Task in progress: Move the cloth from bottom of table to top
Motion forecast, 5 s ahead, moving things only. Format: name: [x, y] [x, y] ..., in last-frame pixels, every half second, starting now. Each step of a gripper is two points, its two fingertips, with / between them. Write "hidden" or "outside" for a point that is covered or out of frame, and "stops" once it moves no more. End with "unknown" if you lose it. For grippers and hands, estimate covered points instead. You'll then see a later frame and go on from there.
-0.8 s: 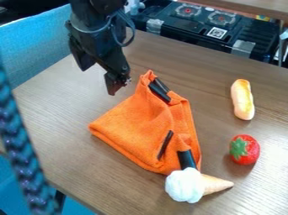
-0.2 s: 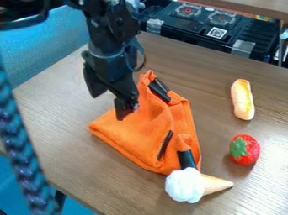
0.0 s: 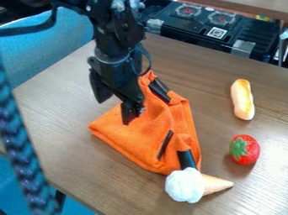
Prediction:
orange cloth: [150, 126] [150, 126] [153, 123] [162, 115] [164, 109] [156, 106] [148, 102] [119, 118] [136, 102] [161, 79] [162, 85]
black robot gripper: [100, 103]/[126, 125] [115, 108]/[141, 127] [128, 110]/[154, 127] [137, 107]/[162, 122] [139, 105]/[163, 118] [132, 102]/[155, 115] [124, 100]/[147, 112] [97, 113]/[117, 129] [114, 99]/[136, 112] [141, 81]/[164, 89] [141, 86]/[164, 95]

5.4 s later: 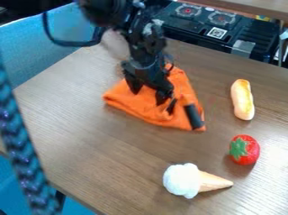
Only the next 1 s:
orange cloth: [158, 95] [150, 109] [146, 113]
black robot gripper: [135, 94]/[158, 105] [127, 101]/[149, 115] [121, 94]/[144, 109]

